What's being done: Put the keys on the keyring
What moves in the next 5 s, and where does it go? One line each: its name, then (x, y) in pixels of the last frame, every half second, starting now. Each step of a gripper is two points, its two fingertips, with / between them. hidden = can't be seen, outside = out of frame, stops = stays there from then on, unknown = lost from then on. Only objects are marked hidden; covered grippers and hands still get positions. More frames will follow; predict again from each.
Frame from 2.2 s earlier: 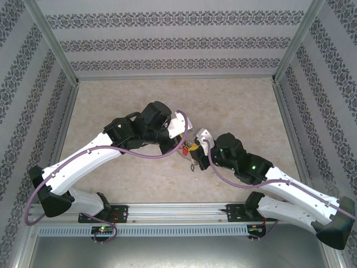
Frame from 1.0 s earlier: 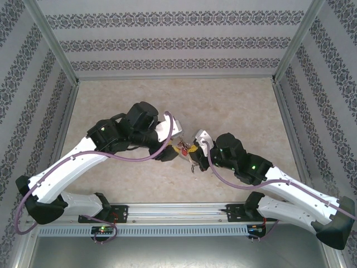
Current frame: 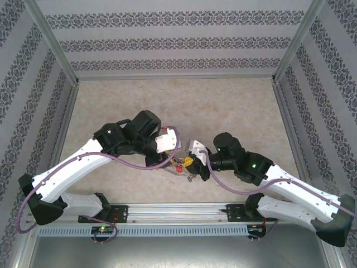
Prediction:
robot's left gripper: (170, 151)/(172, 161) (173, 157)/(173, 160) (170, 155)/(170, 158) (167, 155)/(167, 157) (165, 156)/(165, 158) stops
robot's right gripper: (182, 166)/(182, 165) (185, 164)/(185, 163) (189, 159)/(193, 148) (193, 158)/(197, 151) (191, 163)/(195, 157) (190, 162)/(190, 161) (191, 162)/(191, 161) (187, 164)/(189, 161) (186, 165)/(188, 161) (185, 164)/(186, 163) (187, 161)/(187, 161)

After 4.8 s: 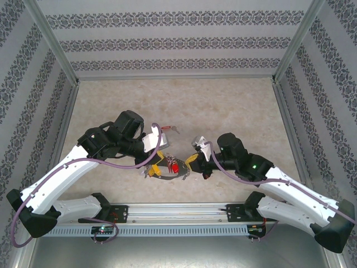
metal keyring plate with tagged keys: (170, 167) (171, 165) (171, 164) (171, 164) (172, 165) (171, 165) (171, 165) (171, 165) (170, 164) (170, 164) (174, 159)
robot's right gripper: (186, 163)/(186, 163) (188, 156)/(188, 156) (186, 152)/(186, 152) (181, 151)/(183, 149) (190, 156)/(193, 153) (188, 158)/(191, 155) (187, 158)/(191, 156) (186, 158)/(190, 156) (185, 159)/(189, 157) (184, 158)/(186, 157) (185, 157)/(186, 157)

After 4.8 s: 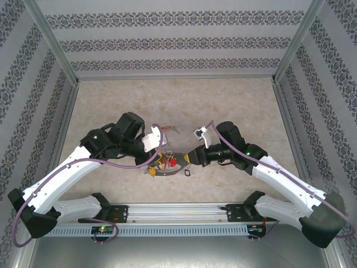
metal keyring plate with tagged keys: (170, 164) (180, 152) (185, 143) (171, 149) (177, 148) (177, 148) (177, 149) (175, 147) (175, 152) (176, 159) (178, 166)
robot's left gripper: (161, 155)/(161, 156) (160, 155)/(161, 156) (158, 149)/(160, 157) (170, 140)/(172, 148) (173, 136)/(175, 145) (167, 137)/(169, 146) (172, 138)/(174, 146) (175, 141)/(175, 142) (174, 140)/(174, 141) (171, 143)/(171, 143) (171, 144)/(171, 144)
robot's right gripper: (185, 158)/(186, 157) (187, 155)/(187, 155) (183, 145)/(183, 145) (179, 145)/(179, 145) (178, 144)/(178, 144) (177, 143)/(177, 142) (176, 141)/(176, 141) (176, 141)/(176, 141) (176, 141)/(176, 140) (185, 148)/(187, 142) (180, 153)/(182, 148)

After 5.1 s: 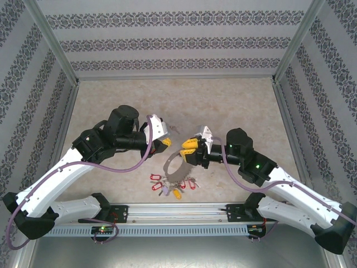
metal keyring plate with tagged keys: (178, 167) (179, 167) (180, 167) (181, 167) (181, 167) (181, 167) (178, 165) (175, 164) (174, 163) stops
robot's left gripper: (171, 144)/(171, 144) (165, 143)/(168, 149) (160, 147)/(169, 155) (160, 146)/(169, 153) (158, 143)/(167, 149) (159, 142)/(168, 148) (158, 142)/(167, 148) (159, 143)/(168, 149) (159, 143)/(170, 152) (168, 150)/(171, 156) (171, 155)/(171, 155)
robot's right gripper: (180, 153)/(182, 147) (195, 150)/(205, 147) (203, 153)/(216, 153) (199, 163)/(206, 162) (194, 163)/(199, 161) (196, 166)/(199, 164) (195, 162)/(195, 162) (188, 159)/(189, 159) (183, 156)/(184, 156) (185, 149)/(185, 149) (186, 151)/(186, 150)

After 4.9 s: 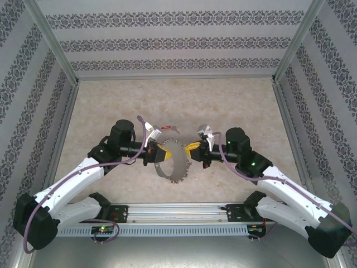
metal keyring plate with tagged keys: (172, 161) (172, 162) (172, 162) (173, 162) (178, 161) (180, 160) (181, 160) (183, 158) (182, 155) (191, 161) (197, 165)
robot's left gripper: (171, 154)/(171, 154) (172, 155)/(172, 155) (172, 156)/(172, 156) (173, 156)/(173, 156) (173, 150)/(173, 157) (163, 136)/(171, 151) (163, 133)/(169, 149) (181, 145)/(183, 157) (184, 141)/(186, 151) (184, 143)/(185, 148) (174, 146)/(177, 152)
robot's right gripper: (186, 150)/(186, 149) (186, 153)/(187, 152) (188, 153)/(188, 153) (188, 153)/(188, 152) (190, 151)/(190, 150) (191, 149)/(191, 149) (190, 146)/(191, 145) (190, 145)/(191, 144) (191, 145)/(191, 145) (190, 145)/(190, 144) (205, 154)/(214, 151)

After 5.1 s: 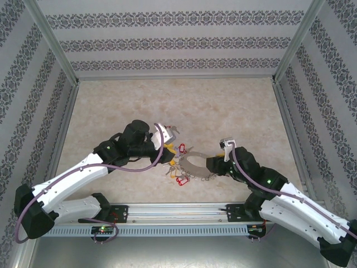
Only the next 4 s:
metal keyring plate with tagged keys: (197, 165) (197, 165) (196, 165) (196, 164) (196, 163) (196, 162) (196, 162) (196, 161) (195, 158)
robot's right gripper: (207, 159)/(216, 157) (203, 179)/(210, 180) (199, 180)/(206, 181) (201, 181)/(207, 182) (202, 178)/(207, 179) (204, 176)/(208, 178) stops

